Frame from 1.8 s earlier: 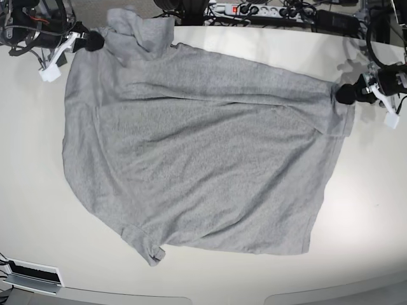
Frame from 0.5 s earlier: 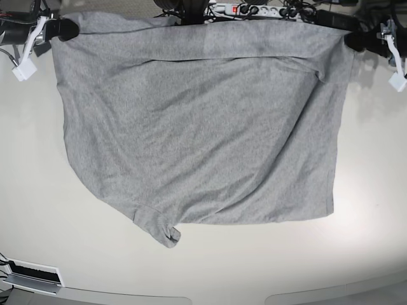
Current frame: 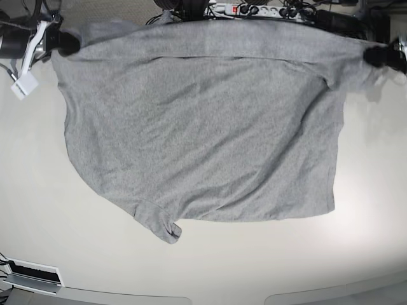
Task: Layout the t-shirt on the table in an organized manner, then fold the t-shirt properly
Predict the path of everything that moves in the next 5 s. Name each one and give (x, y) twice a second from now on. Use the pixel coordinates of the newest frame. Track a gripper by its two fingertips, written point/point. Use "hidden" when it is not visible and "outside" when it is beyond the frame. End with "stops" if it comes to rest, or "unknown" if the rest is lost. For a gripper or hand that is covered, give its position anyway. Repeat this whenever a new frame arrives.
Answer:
grey t-shirt: (203, 114) (196, 139) (194, 147) (194, 153) (194, 153) (195, 153) (195, 153) (194, 152) (194, 153) (196, 154) (198, 156)
robot's left gripper: (371, 58)/(370, 57) (376, 114)/(376, 114) (363, 121)/(363, 120) (378, 144)/(365, 139) (377, 143)/(364, 139) stops
robot's right gripper: (80, 49)/(78, 50) (71, 87)/(69, 89) (60, 109)/(58, 111) (66, 125)/(44, 140) (103, 84)/(82, 97) (124, 69)/(102, 72) (134, 97)/(133, 97) (125, 87)/(104, 97) (113, 79)/(92, 82) (139, 73)/(137, 74) (144, 132)/(143, 133)

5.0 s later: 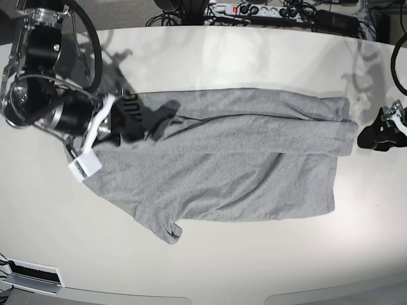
grey t-shirt: (198, 156) (198, 156) (199, 155) (199, 155) (199, 155) (195, 145) (189, 132) (182, 118) (184, 118) (188, 109) (191, 105)
robot's left gripper: (376, 141)/(363, 136) (375, 140)/(362, 135) (368, 138)/(367, 138) (330, 128)/(330, 128) (316, 98)/(316, 98) (315, 81)/(315, 80) (329, 41)/(328, 41) (300, 88)/(300, 87) (286, 85)/(286, 85) (298, 58)/(298, 58) (302, 54)/(302, 54)
robot's right gripper: (144, 132)/(143, 133) (139, 209)/(116, 224) (117, 147)/(117, 147) (111, 139)/(111, 139) (99, 120)/(98, 121) (88, 93)/(88, 93) (80, 62)/(79, 62) (90, 84)/(90, 85) (102, 74)/(102, 74) (102, 55)/(101, 56) (97, 61)/(96, 61)

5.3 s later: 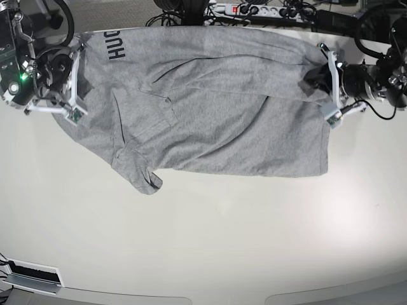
grey t-shirt: (193, 103) (194, 103) (194, 103) (194, 103) (194, 103) (194, 103) (195, 103) (195, 104) (197, 149) (200, 166) (197, 156)
robot's left gripper: (313, 77)/(313, 77) (363, 174)/(363, 174) (360, 168)/(349, 173) (322, 158)/(309, 160) (306, 154)/(305, 154) (308, 155)/(307, 156) (308, 156)/(307, 156) (310, 156)/(308, 156) (330, 201)/(328, 202) (324, 198)/(322, 198) (324, 173)/(323, 173)
robot's right gripper: (77, 82)/(77, 83) (87, 97)/(86, 98) (104, 88)/(92, 106) (104, 91)/(91, 108) (97, 131)/(77, 144) (113, 163)/(93, 168) (130, 157)/(112, 161) (132, 157)/(130, 157) (116, 225)/(114, 225) (119, 211)/(118, 211) (99, 184)/(98, 184)

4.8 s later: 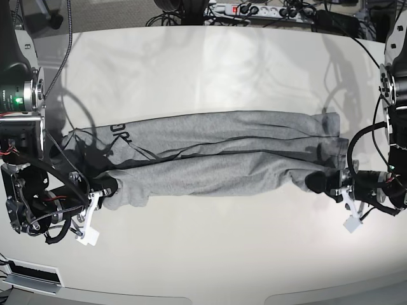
grey t-shirt: (200, 158) (192, 153) (190, 148) (191, 146) (191, 146) (191, 146) (191, 146) (190, 146) (214, 148) (224, 154) (204, 156)
robot's left gripper: (315, 174)/(314, 174) (326, 175)/(325, 175) (320, 139)/(319, 139) (345, 155)/(336, 160) (377, 146)/(372, 154) (377, 140)/(371, 150) (350, 136)/(338, 141) (312, 134)/(307, 136) (344, 158)/(343, 158) (350, 172)/(350, 173) (280, 186)/(280, 187)
robot's right gripper: (116, 184)/(115, 185) (95, 184)/(93, 185) (98, 160)/(97, 160) (102, 185)/(91, 184) (103, 164)/(103, 164) (124, 138)/(123, 138) (123, 145)/(123, 145) (123, 146)/(123, 146) (133, 159)/(133, 159) (139, 169)/(138, 169) (139, 164)/(139, 164)

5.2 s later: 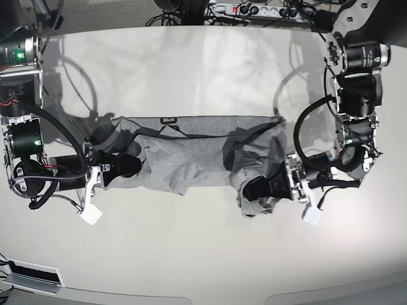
grey t-shirt: (194, 156) (191, 154) (191, 154) (191, 154) (191, 154) (191, 154) (195, 154) (170, 161) (113, 179) (158, 163) (168, 150)
robot's left gripper: (253, 185)/(252, 186) (242, 178)/(236, 184) (272, 197)/(272, 197) (351, 192)/(351, 192) (366, 191)/(366, 191) (365, 191)/(365, 191) (366, 191)/(366, 191) (366, 191)/(366, 191) (365, 191)/(364, 191) (360, 190)/(360, 190) (359, 189)/(359, 189)
robot's right gripper: (139, 164)/(139, 164) (143, 163)/(137, 166) (113, 199)/(105, 204) (110, 142)/(93, 148) (96, 165)/(82, 161) (111, 156)/(98, 150) (126, 153)/(124, 152) (103, 177)/(101, 177) (88, 211)/(86, 213) (193, 161)/(190, 164) (190, 190)/(188, 193)

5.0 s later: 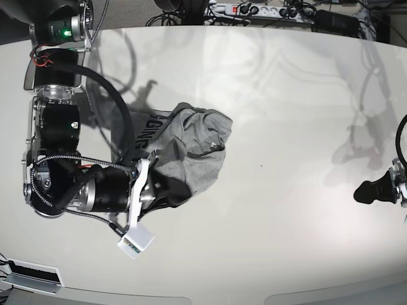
grey t-shirt: (168, 150) (169, 151) (168, 150) (174, 138) (185, 124) stops
robot's left gripper: (359, 189)/(359, 189) (267, 196)/(267, 196) (197, 103)/(197, 103) (220, 124)/(220, 124) (235, 144)/(235, 144) (228, 176)/(227, 175) (226, 133)/(226, 133) (273, 65)/(273, 65) outside outside outside
robot's right gripper: (190, 190)/(188, 193) (154, 199)/(154, 200) (144, 189)/(144, 189) (146, 153)/(146, 153) (180, 138)/(179, 139) (130, 199)/(130, 199) (111, 169)/(111, 169) (79, 95)/(78, 96) outside outside outside

